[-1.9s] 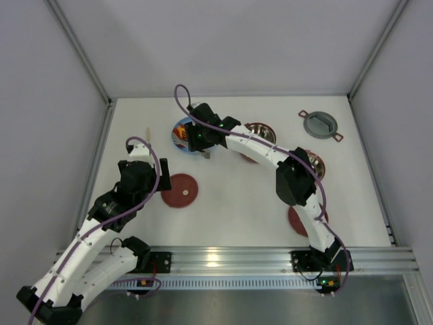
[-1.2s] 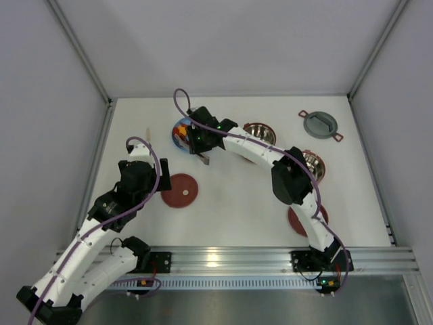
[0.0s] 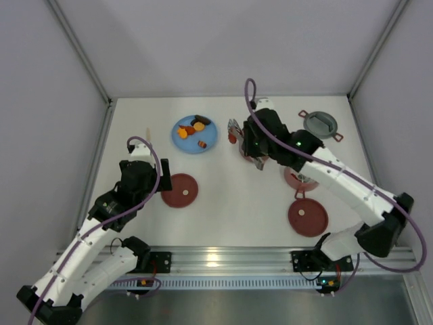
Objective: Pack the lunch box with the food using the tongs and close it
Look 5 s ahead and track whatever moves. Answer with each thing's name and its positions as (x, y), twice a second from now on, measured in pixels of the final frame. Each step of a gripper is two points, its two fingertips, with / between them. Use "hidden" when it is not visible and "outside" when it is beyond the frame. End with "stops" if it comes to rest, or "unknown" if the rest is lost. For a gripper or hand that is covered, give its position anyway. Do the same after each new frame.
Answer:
metal tongs: (246, 144) (307, 165) (313, 181) (309, 185) (305, 182) (280, 153) (219, 136) (211, 141) (212, 143) (213, 142) (235, 144)
red sausage: (233, 137) (293, 146) hidden hidden (300, 175) (306, 176) (303, 176) hidden hidden hidden hidden
small striped bacon piece: (202, 144) (202, 144) (202, 144) (202, 144) (202, 144) (202, 144) (202, 144) (202, 144) (203, 142) (204, 137) (226, 132)
robot's right gripper: (245, 146)/(250, 145) (305, 166)/(311, 167) (314, 179)/(320, 180) (313, 183)/(320, 185) (305, 178)/(318, 181) (276, 155)/(289, 156) (214, 136)/(225, 133) (209, 146)/(219, 143) (211, 154)/(219, 150) (211, 148)/(215, 147) (226, 135)/(231, 134)

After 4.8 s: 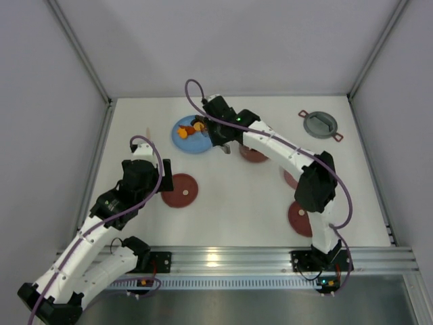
metal tongs: (214, 138) (279, 156) (295, 166) (298, 174) (300, 180) (298, 174) (268, 128) (245, 126) (226, 125) (209, 125) (211, 131)
small striped bacon piece: (204, 130) (270, 137) hidden hidden hidden hidden (294, 169) hidden hidden hidden hidden
robot's right gripper: (214, 141)/(218, 139) (279, 149)/(284, 149) (309, 180)/(314, 181) (304, 181)/(310, 182) (298, 180)/(304, 181) (297, 178)/(308, 180) (266, 131)/(277, 131) (206, 131)/(215, 129) (204, 128)/(213, 125) (207, 129)/(216, 126) (209, 133)/(216, 129)

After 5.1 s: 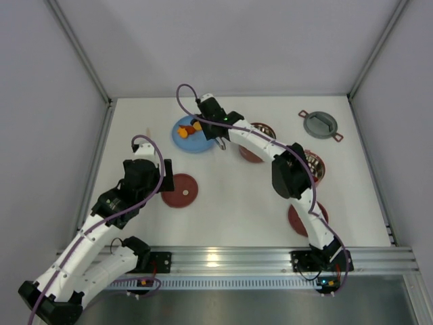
metal tongs: (212, 132) (213, 139) (211, 136) (209, 131) (211, 132) (224, 139) (254, 154) (285, 168) (312, 184) (307, 190) (308, 189)
long dark brown food piece: hidden hidden hidden hidden hidden hidden hidden hidden (306, 156) (306, 165) hidden
robot's right gripper: (209, 134)/(216, 131) (212, 141)/(216, 139) (207, 141)/(213, 138) (210, 137)/(218, 133) (211, 137)/(219, 133) (213, 139)/(218, 137) (220, 136)/(224, 134) (269, 152)/(274, 152) (311, 184)/(317, 186) (306, 188)/(312, 190) (312, 187)/(318, 189)

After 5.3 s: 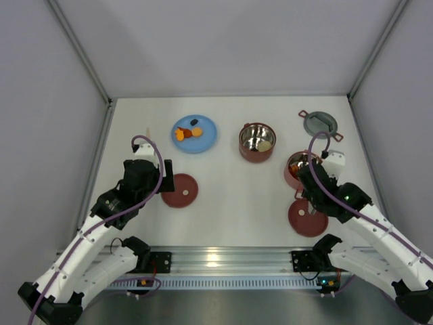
metal tongs: (309, 189) (308, 186) (265, 125) (212, 119) (206, 125) (205, 130) (204, 131) (200, 132) (214, 133) (229, 134) (246, 139)
robot's right gripper: (311, 187)/(319, 189) (307, 184)/(317, 187) (264, 126)/(274, 127) (209, 120)/(217, 119) (203, 127)/(211, 125) (202, 132)/(211, 130) (200, 133)/(209, 130) (196, 135)/(201, 133) (199, 136)/(203, 135) (207, 125)/(212, 123) (251, 139)/(257, 139)

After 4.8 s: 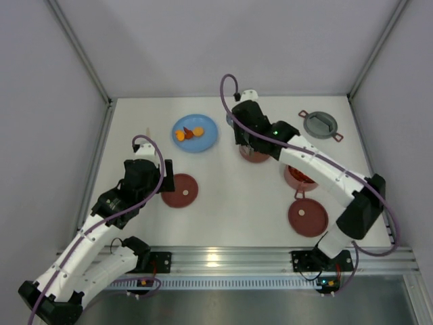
metal tongs: (239, 134) (258, 148) (247, 142) (220, 126) (213, 130) (207, 135) (205, 140) (205, 141) (205, 141) (212, 135) (236, 134)
round orange cracker: (198, 131) (198, 131) (198, 131) (198, 131) hidden hidden hidden hidden hidden hidden (227, 119)
robot's right gripper: (238, 133)/(244, 132) (263, 151)/(269, 150) (260, 151)/(272, 150) (220, 128)/(230, 126) (203, 137)/(212, 133) (202, 139)/(211, 135) (202, 144)/(211, 141) (203, 144)/(211, 140) (204, 144)/(210, 142) (208, 134)/(215, 132) (236, 138)/(244, 136)

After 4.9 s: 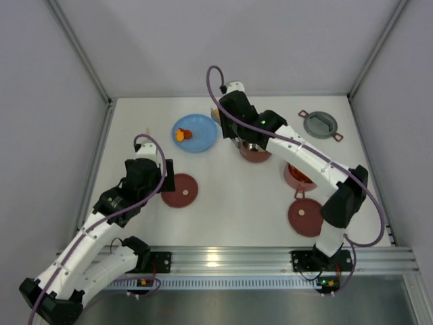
metal tongs: (227, 128) (264, 152) (249, 144) (234, 136) (218, 131) (205, 137) (200, 138) (200, 140) (201, 140) stops
round orange cracker: (217, 114) (256, 134) (257, 139) (258, 143) (258, 147) hidden hidden hidden hidden hidden hidden
robot's right gripper: (225, 128)/(233, 127) (262, 151)/(270, 150) (264, 154)/(274, 153) (259, 142)/(270, 141) (216, 133)/(226, 130) (203, 141)/(211, 138) (198, 143)/(206, 140) (196, 143)/(204, 140) (200, 146)/(208, 143) (200, 142)/(208, 139) (201, 145)/(206, 143)

